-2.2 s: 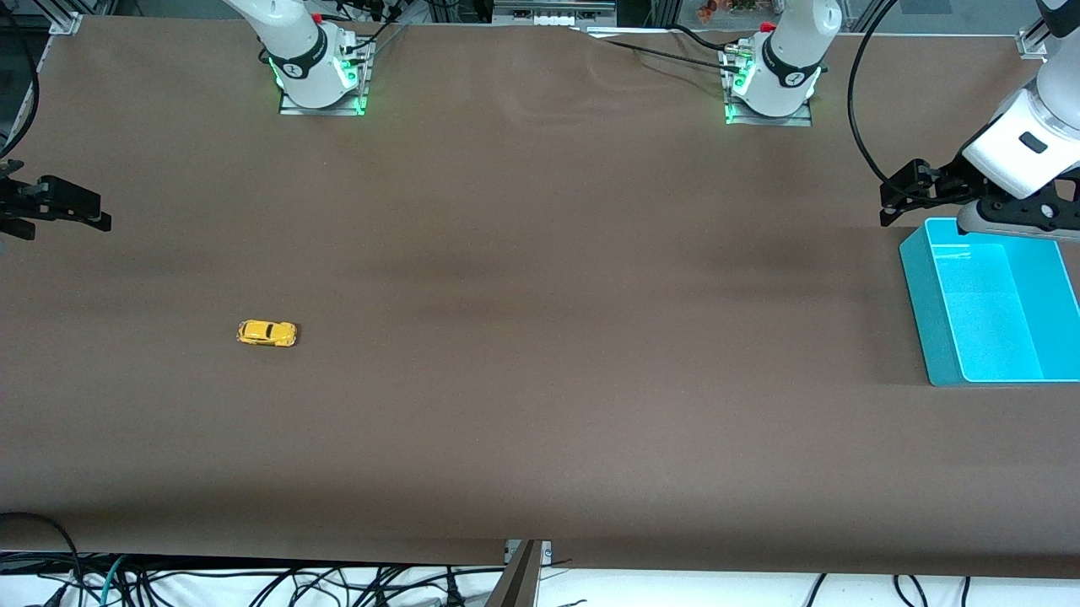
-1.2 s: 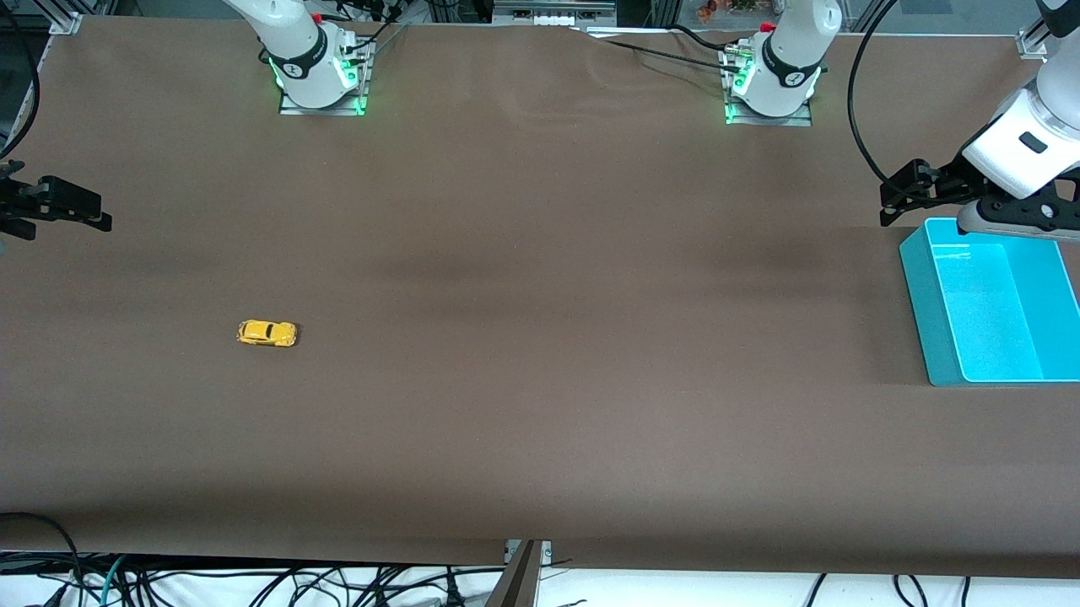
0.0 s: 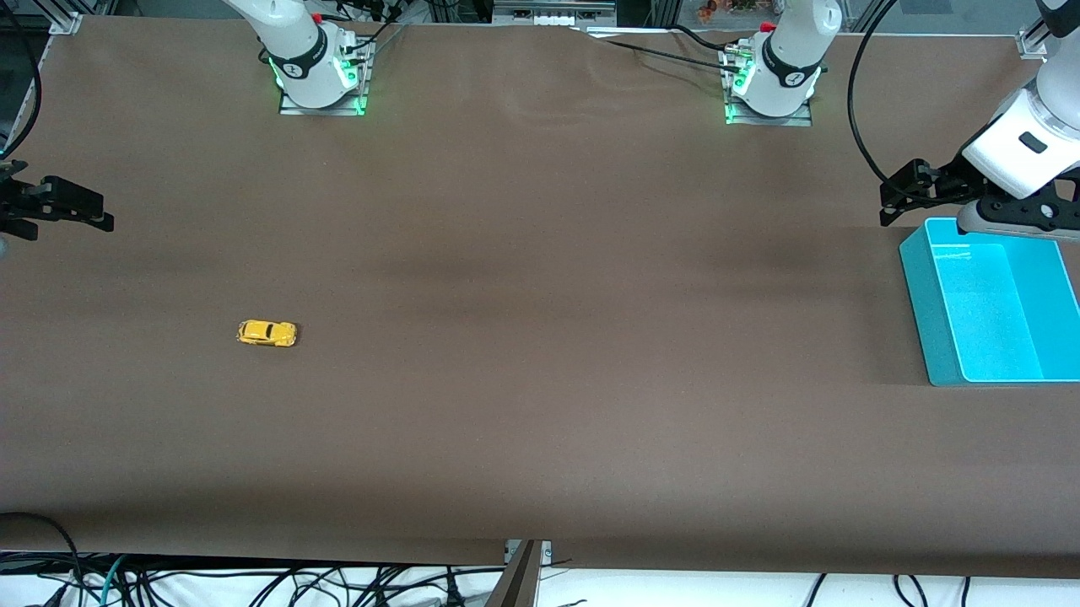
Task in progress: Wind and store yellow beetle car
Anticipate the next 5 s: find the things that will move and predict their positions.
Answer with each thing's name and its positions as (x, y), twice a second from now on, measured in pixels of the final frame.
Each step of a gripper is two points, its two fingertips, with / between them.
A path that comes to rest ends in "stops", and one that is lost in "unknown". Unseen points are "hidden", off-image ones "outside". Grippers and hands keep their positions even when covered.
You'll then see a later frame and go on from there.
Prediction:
yellow beetle toy car: (267, 334) (267, 334) (267, 334) (267, 334) (267, 334) (267, 334) (267, 334) (267, 334) (249, 333) (211, 330) (212, 331)
robot's right gripper: (39, 233)/(108, 225) (87, 246)/(153, 234) (106, 278)/(162, 242) (170, 341)/(200, 294) (213, 348)/(232, 303) (236, 345)/(252, 303) (246, 349)/(259, 310) (256, 341)/(262, 323) (245, 341)/(251, 322) (192, 338)/(197, 320) (196, 345)/(203, 319)

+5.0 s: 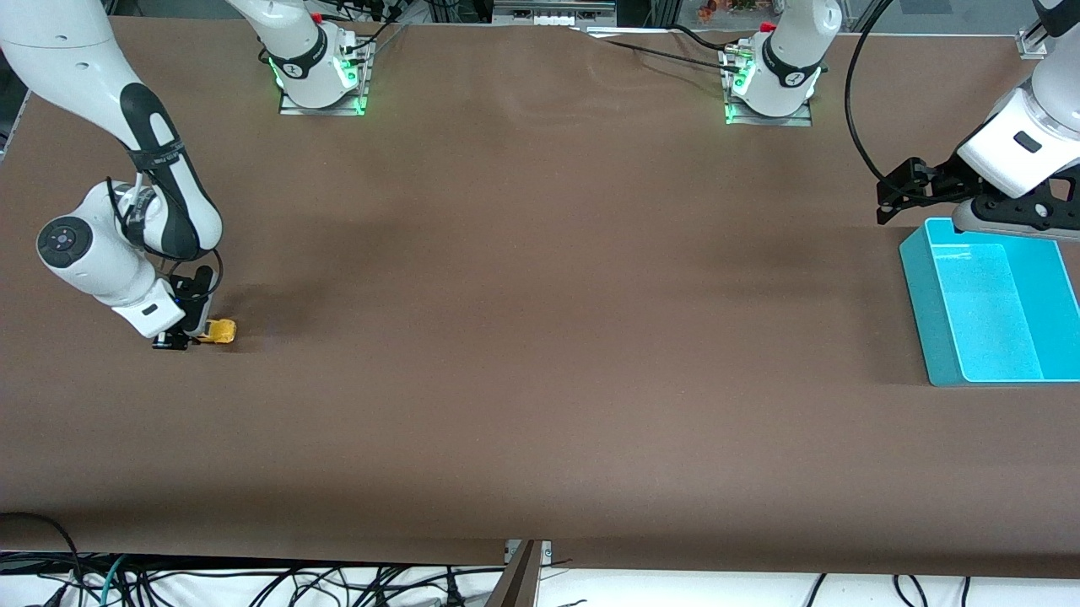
yellow beetle toy car: (206, 330) (329, 335) (519, 341) (682, 346) (770, 348) (803, 349) (805, 349) (808, 348) (812, 348) (853, 339) (911, 326)
robot's left gripper: (883, 218)/(951, 226) (882, 218)/(951, 226) (884, 218)/(952, 225) (864, 240)/(928, 247) (830, 283)/(882, 299) (847, 308)/(882, 343) (805, 329)/(818, 373) (791, 331)/(795, 374) (796, 343)/(798, 367) (847, 324)/(850, 349) (943, 306)/(944, 331)
robot's right gripper: (195, 344)/(202, 320) (190, 363)/(200, 320) (179, 373)/(202, 328) (197, 359)/(237, 320) (194, 317)/(251, 300) (130, 269)/(196, 256) (42, 243)/(118, 237) (50, 237)/(123, 234) stops

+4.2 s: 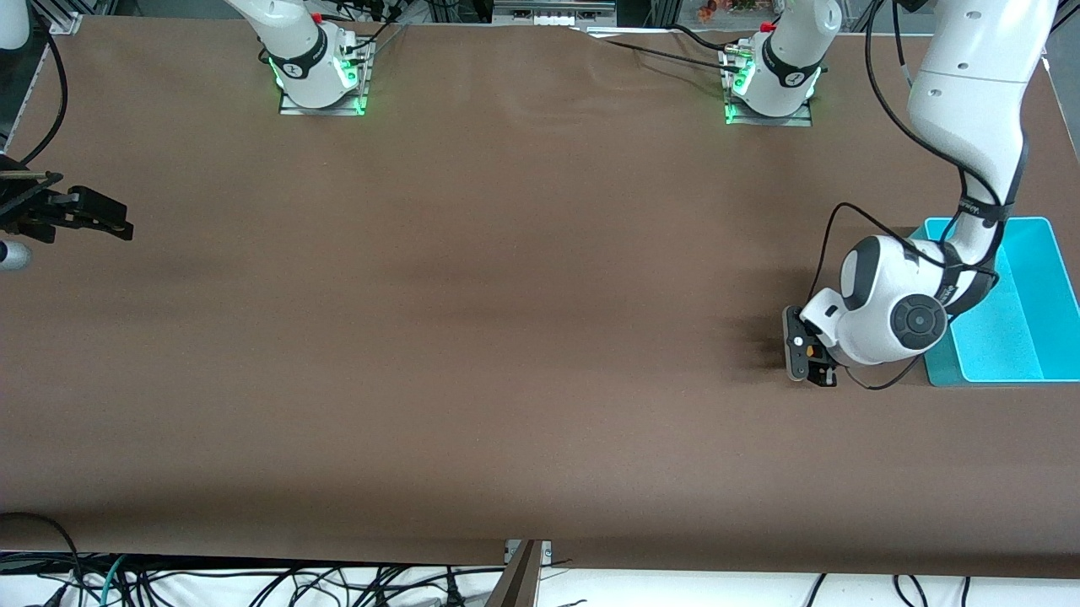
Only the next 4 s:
yellow beetle toy car: (813, 347) (872, 335) (930, 322) (988, 309) hidden hidden hidden hidden (974, 315)
robot's left gripper: (801, 340)/(803, 364) (882, 320)/(885, 345) (968, 298)/(969, 323) (979, 296)/(980, 319) (963, 302)/(965, 333) (992, 279)/(999, 328) (926, 281)/(952, 330) (870, 265)/(916, 302) (864, 268)/(925, 279)

